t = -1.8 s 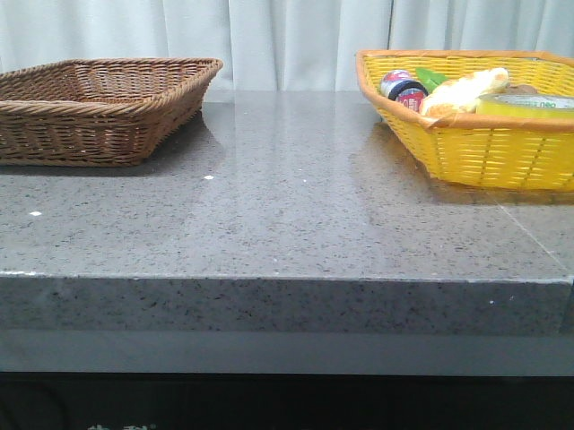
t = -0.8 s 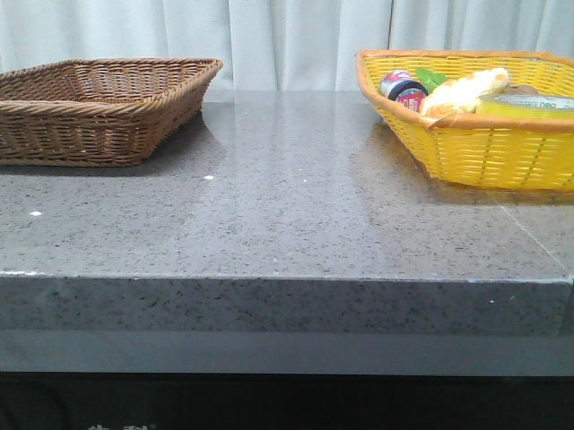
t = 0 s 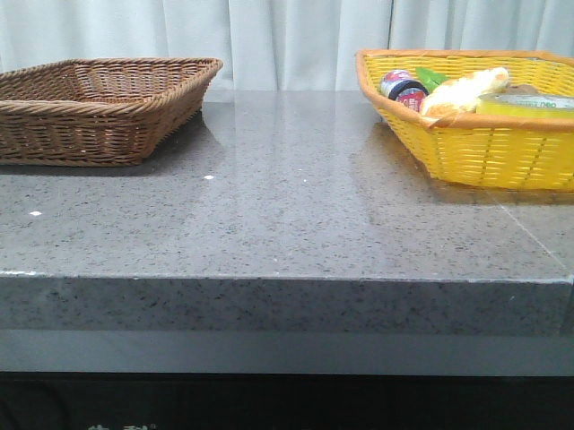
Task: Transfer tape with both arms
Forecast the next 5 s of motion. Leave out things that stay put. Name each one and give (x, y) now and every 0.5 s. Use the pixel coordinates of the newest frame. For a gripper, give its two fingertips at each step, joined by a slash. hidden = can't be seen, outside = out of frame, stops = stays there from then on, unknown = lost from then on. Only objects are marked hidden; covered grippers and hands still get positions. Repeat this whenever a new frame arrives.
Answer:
yellow tape roll: (532, 123) (532, 123) (532, 123) (532, 123) (532, 123) (532, 123) (536, 124) (542, 125) (547, 120) (539, 55) (449, 14)
robot's right gripper: outside outside outside outside outside outside (476, 109)/(529, 113) (485, 114)/(507, 115) (485, 110)/(506, 111) outside outside

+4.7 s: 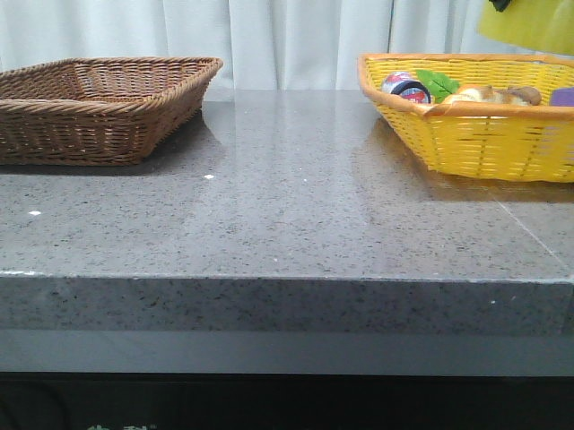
yellow tape roll: (535, 20) (368, 9) (297, 133) (282, 159) stops
robot's left gripper: outside outside outside outside outside outside outside outside outside outside (223, 63)/(285, 57)
robot's right gripper: outside outside (229, 112)/(251, 113) (219, 133)/(255, 132) (224, 44)/(252, 48) (285, 6)/(285, 6) outside outside stops

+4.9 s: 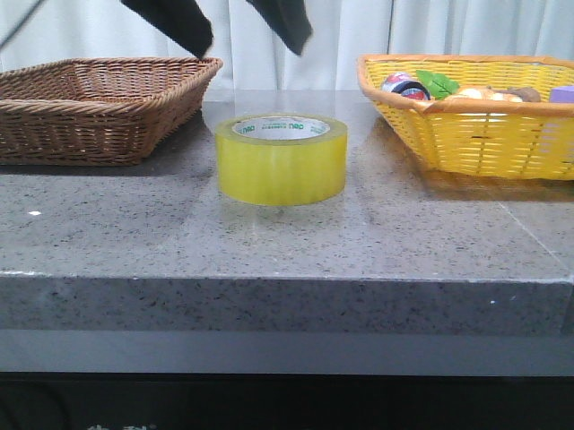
yellow tape roll: (282, 159) (282, 159) (286, 160) (301, 141) (287, 47) (182, 22) (75, 35) (90, 91) (89, 104) stops
robot's left gripper: (211, 47)/(276, 40) (222, 106)/(280, 104) (232, 125)/(267, 126) (243, 124)/(256, 123) outside outside (18, 5)/(31, 3) (38, 67)/(50, 66) (24, 58)/(67, 54) (43, 51)/(44, 51) outside

